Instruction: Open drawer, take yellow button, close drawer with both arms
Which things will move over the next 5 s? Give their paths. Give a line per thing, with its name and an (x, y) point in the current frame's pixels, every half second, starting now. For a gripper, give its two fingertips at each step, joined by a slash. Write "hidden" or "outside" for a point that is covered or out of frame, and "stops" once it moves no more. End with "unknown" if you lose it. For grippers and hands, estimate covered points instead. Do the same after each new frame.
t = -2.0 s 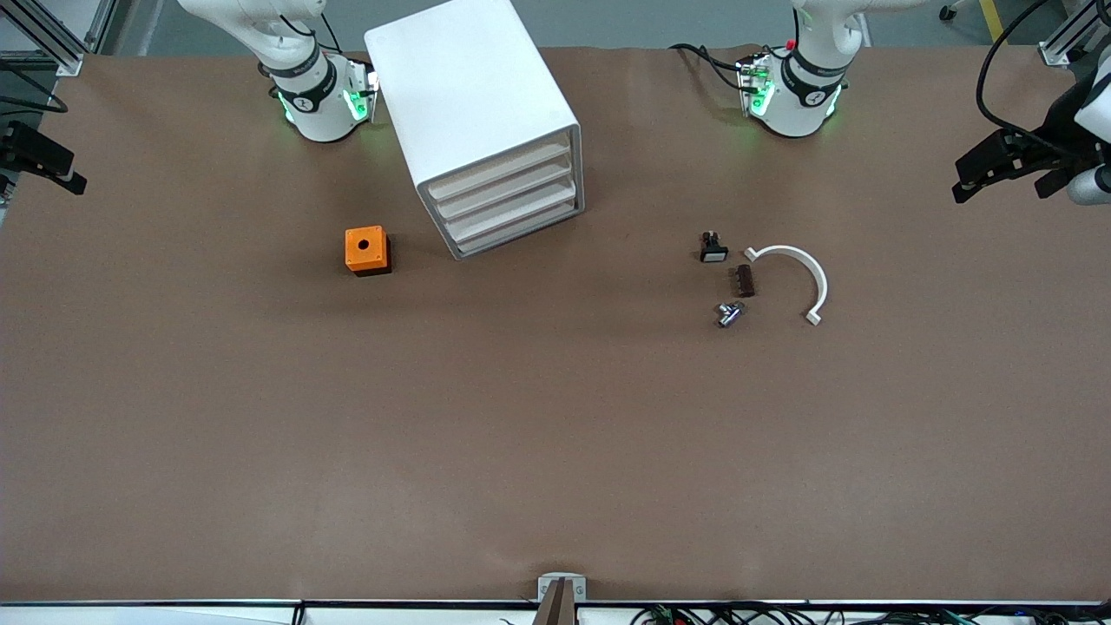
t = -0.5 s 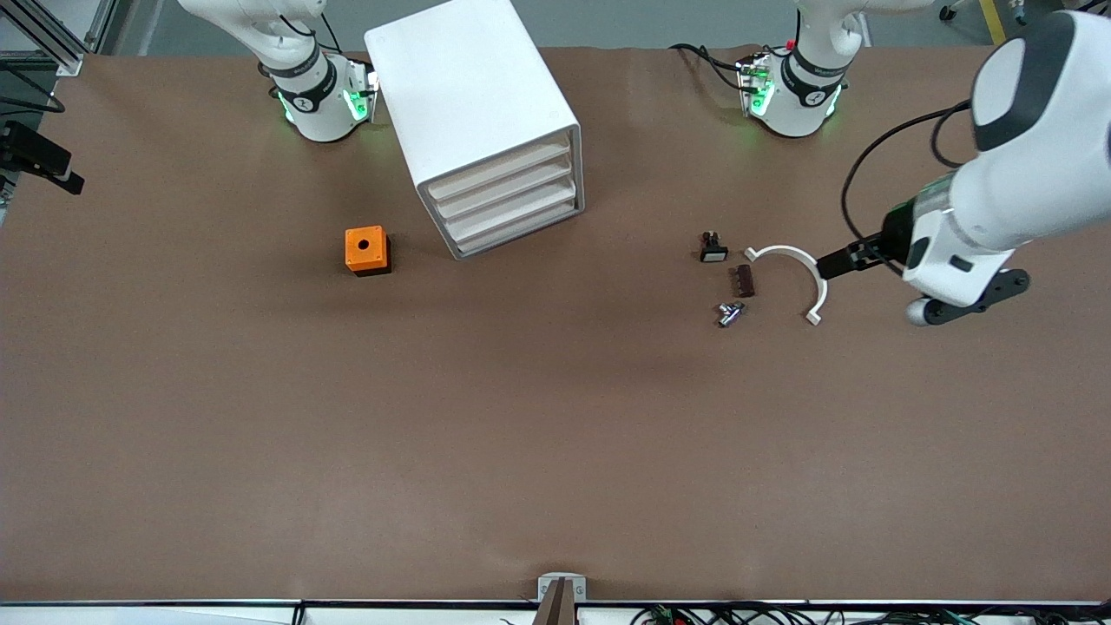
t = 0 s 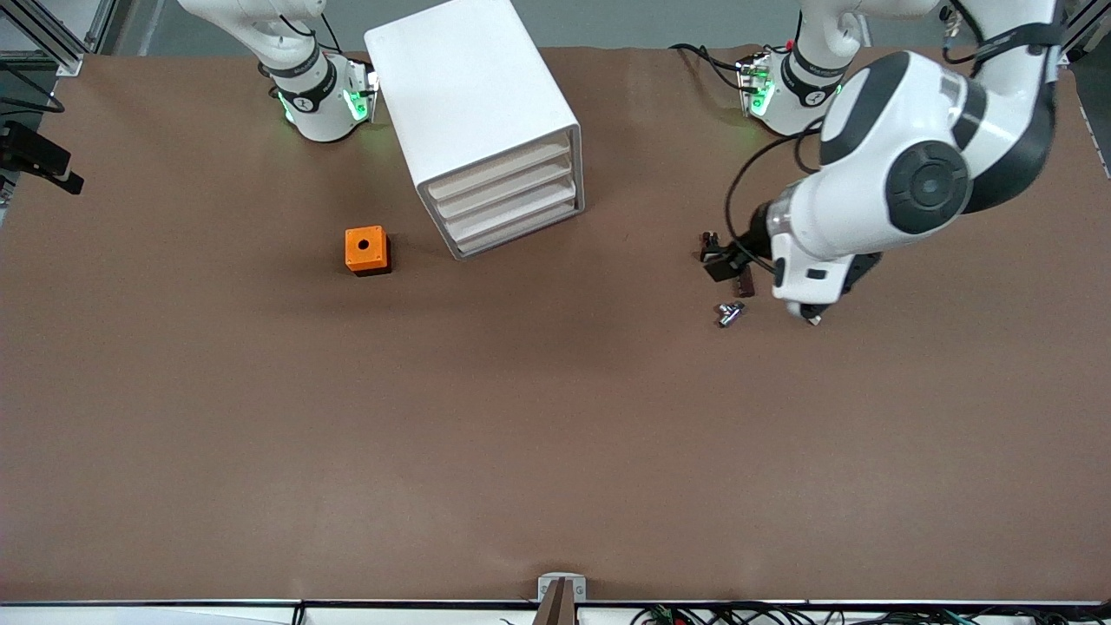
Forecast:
white top drawer: (476, 109) (476, 109) (476, 109) (476, 109) (476, 109) (476, 109) (476, 109) (495, 154) (512, 196) (516, 205) (516, 205)
yellow button with black body: hidden hidden hidden hidden hidden hidden hidden (538, 177) (550, 207) (554, 215) (554, 215)
robot's left gripper: (716, 264)/(761, 225) (648, 251)/(673, 198) (609, 248)/(617, 193) (567, 238)/(564, 196) (533, 205)/(529, 177) (510, 178)/(506, 155) (504, 169)/(503, 163) (520, 209)/(519, 204) (547, 264)/(545, 258) (547, 275)/(542, 259) (579, 316)/(568, 278)
robot's right gripper: (5, 186)/(79, 188) (5, 186)/(79, 188) (6, 186)/(79, 188) (6, 186)/(79, 188) (5, 186)/(78, 188) (5, 186)/(78, 188) (5, 186)/(78, 188) (3, 185)/(76, 188) outside/(68, 189) (22, 222)/(93, 221) (32, 261)/(97, 264)

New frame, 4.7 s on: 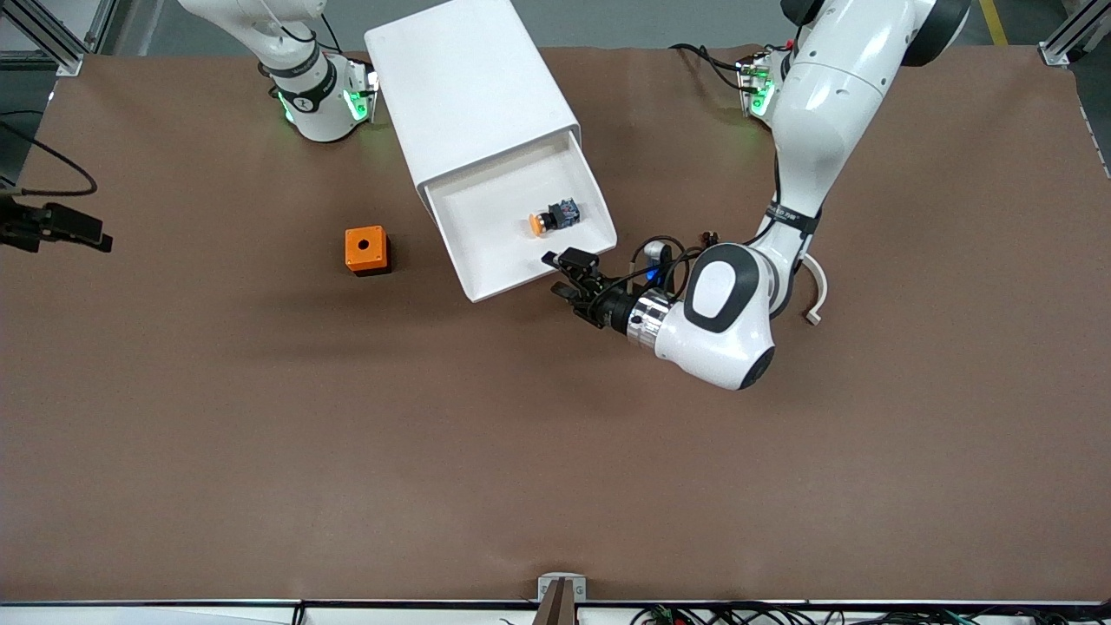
yellow button with black body: (554, 215) (554, 215) (554, 215) (554, 215) (554, 215) (554, 215) (554, 215) (554, 215) (554, 216) (548, 228) (467, 259)
robot's left gripper: (553, 285)/(544, 258) (609, 337)/(597, 297) (693, 361)/(683, 309) (745, 377)/(742, 319) (759, 369)/(770, 309) (750, 351)/(779, 301) (725, 324)/(767, 284) (699, 312)/(744, 276) (668, 298)/(717, 269) (641, 294)/(692, 272) (594, 302)/(644, 285)
robot's right gripper: (40, 245)/(107, 245) (37, 261)/(100, 268) (176, 243)/(233, 269) (349, 201)/(394, 241) (458, 189)/(493, 231) (515, 180)/(544, 223) (543, 188)/(568, 230) (549, 192)/(573, 233) (553, 200)/(570, 229) (552, 215)/(562, 233) (482, 236)/(497, 254)

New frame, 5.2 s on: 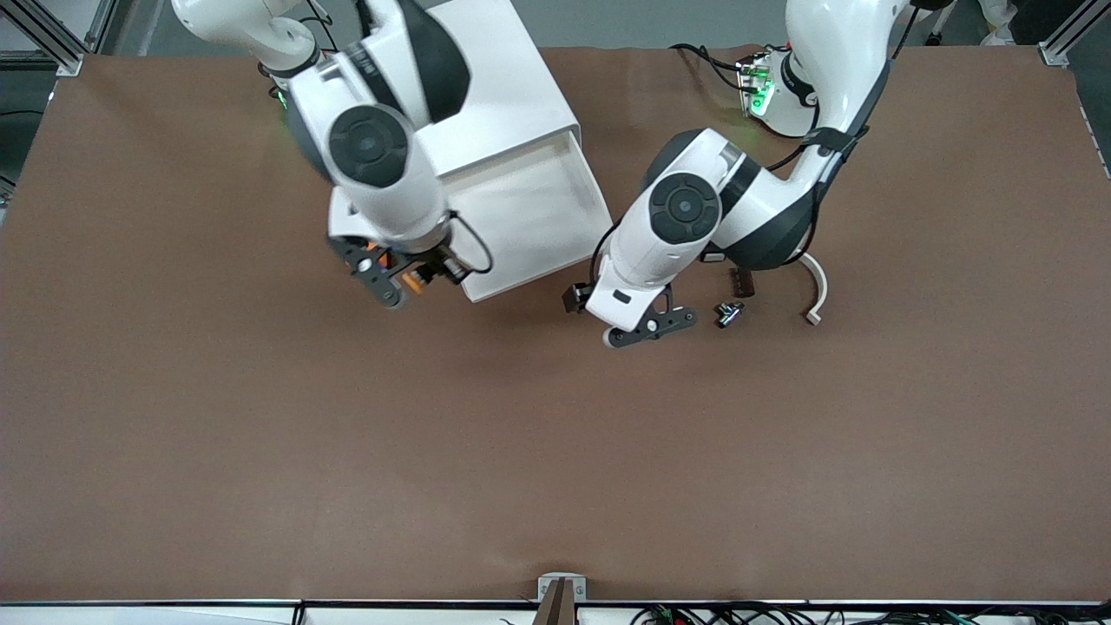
white top drawer: (516, 205) (516, 205) (503, 175) (487, 138) (476, 109) stops
yellow button with black body: (425, 274) (324, 339) (246, 358) (191, 371) stops
robot's left gripper: (578, 307)/(629, 293) (555, 297)/(604, 284) (524, 262)/(572, 248) (498, 221)/(545, 208) (485, 198)/(531, 184) (483, 192)/(527, 175) (485, 195)/(529, 176) (532, 243)/(577, 215) (640, 299)/(684, 263) (775, 311)/(825, 274) (862, 274)/(920, 241)
robot's right gripper: (431, 253)/(448, 271) (326, 318)/(345, 331) (249, 349)/(267, 358) (182, 357)/(201, 362) (179, 362)/(198, 366) (179, 365)/(198, 368) (182, 370)/(207, 373) (163, 374)/(207, 377) (126, 359)/(176, 363) (108, 311)/(166, 318) (99, 289)/(163, 292)

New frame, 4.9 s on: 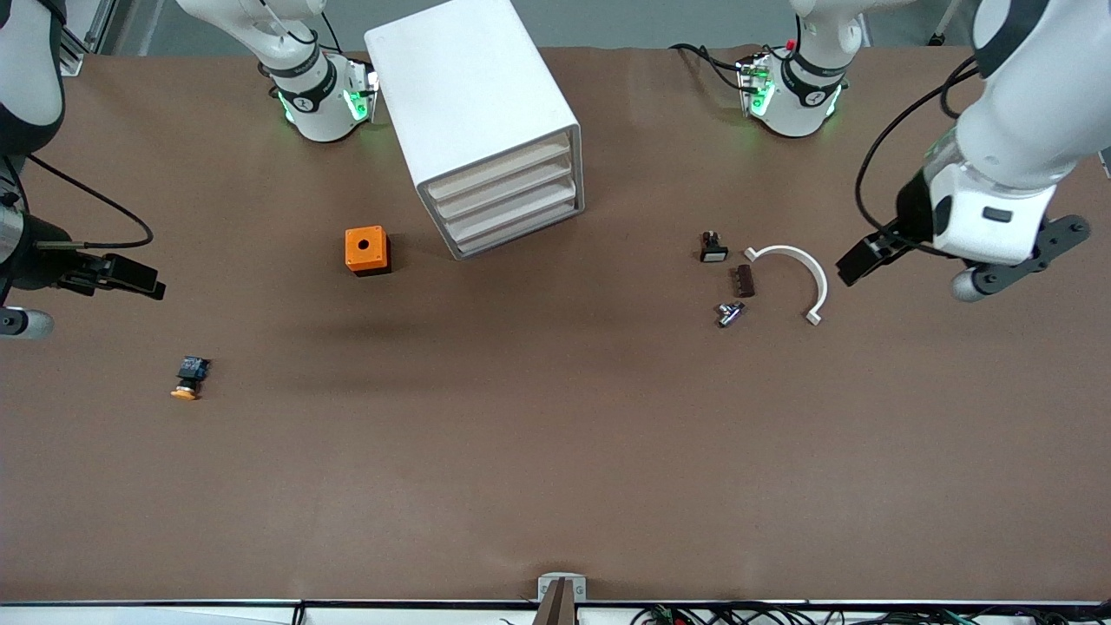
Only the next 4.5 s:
robot's left gripper: (845, 279)/(902, 246) (937, 241)/(1006, 217) (950, 198)/(1028, 187) (931, 183)/(1009, 178) (920, 182)/(996, 179) (933, 183)/(1009, 178) (939, 184)/(1015, 178) (939, 183)/(1015, 177) (940, 185)/(1015, 179) (948, 186)/(1025, 180)
robot's right gripper: (96, 289)/(160, 293) (94, 277)/(159, 281) (86, 272)/(151, 277) (57, 263)/(126, 271) (50, 235)/(122, 241) (49, 227)/(121, 233) (42, 221)/(114, 228) (34, 214)/(102, 223) (29, 213)/(100, 216) (41, 207)/(110, 209)

